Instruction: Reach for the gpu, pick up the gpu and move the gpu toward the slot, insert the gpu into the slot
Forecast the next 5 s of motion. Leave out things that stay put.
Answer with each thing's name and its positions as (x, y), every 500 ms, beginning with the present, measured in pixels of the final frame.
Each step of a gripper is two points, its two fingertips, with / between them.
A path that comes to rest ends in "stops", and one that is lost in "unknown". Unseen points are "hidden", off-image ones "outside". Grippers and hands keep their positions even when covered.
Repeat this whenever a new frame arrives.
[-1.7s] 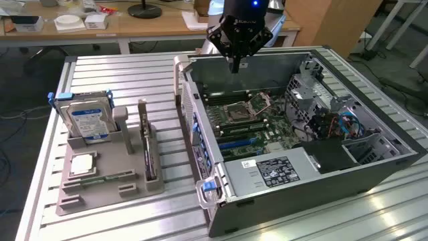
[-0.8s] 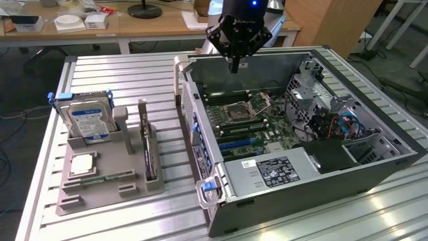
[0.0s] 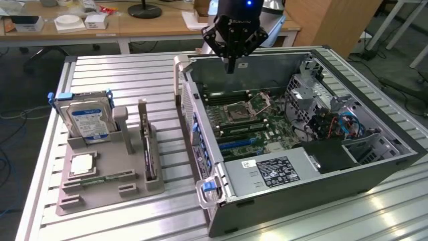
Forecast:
gripper: (228, 73)/(228, 73) (225, 73)/(225, 73) (222, 73)/(222, 73) (219, 74)/(219, 74) (217, 74)/(217, 74) (215, 74)/(215, 74) (213, 74)/(213, 74) (212, 74)/(212, 74) (210, 74)/(210, 74) stops

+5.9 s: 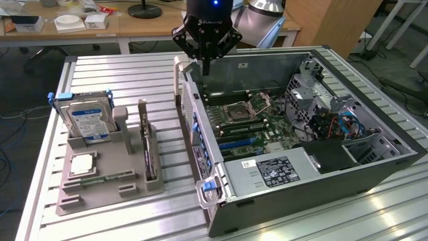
gripper: (204, 75)/(204, 75) (202, 75)/(202, 75) (200, 75)/(200, 75) (197, 76)/(197, 76) (195, 76)/(195, 76) (193, 76)/(192, 76) (191, 76)/(191, 76) (189, 77)/(189, 77) (187, 77)/(187, 77) (185, 77)/(185, 77) (182, 77)/(182, 77)

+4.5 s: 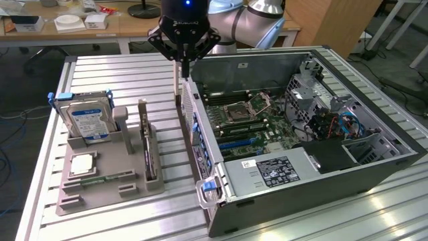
gripper: (185, 77)/(185, 77) (182, 77)/(182, 77) (180, 78)/(180, 78) (178, 78)/(178, 78) (177, 78)/(176, 78) (175, 78)/(174, 78) (172, 79)/(172, 79) (170, 79)/(170, 79) (168, 79)/(168, 79) (166, 80)/(166, 80) (164, 80)/(164, 80)

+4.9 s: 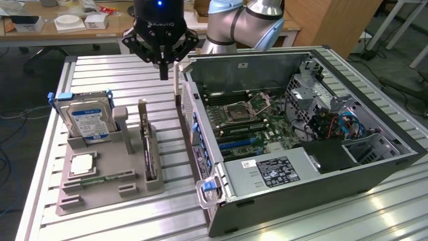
gripper: (164, 80)/(164, 80) (163, 80)/(163, 80) (162, 80)/(162, 80) (161, 81)/(161, 81) (159, 81)/(159, 81) (156, 81)/(156, 81) (154, 82)/(154, 82) (152, 82)/(152, 82) (150, 82)/(150, 82) (148, 83)/(148, 83) (146, 83)/(146, 83)

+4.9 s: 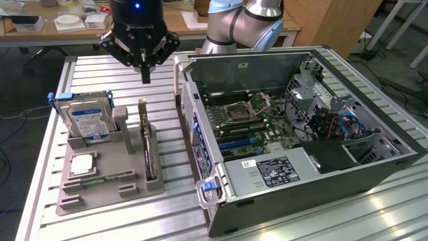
gripper: (146, 83)/(146, 83) (145, 84)/(145, 84) (143, 84)/(143, 84) (141, 84)/(141, 84) (141, 85)/(140, 85) (141, 85)/(140, 85) (141, 85)/(140, 85) (147, 84)/(134, 85) (152, 83)/(129, 85) stops

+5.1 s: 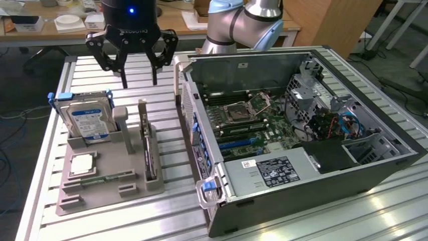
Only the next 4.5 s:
gripper: (153, 85)/(127, 88) (153, 87)/(127, 90) (154, 88)/(128, 91) (155, 90)/(129, 94) (156, 93)/(130, 96) (156, 95)/(131, 99) (156, 97)/(132, 101) (156, 99)/(132, 102) stops

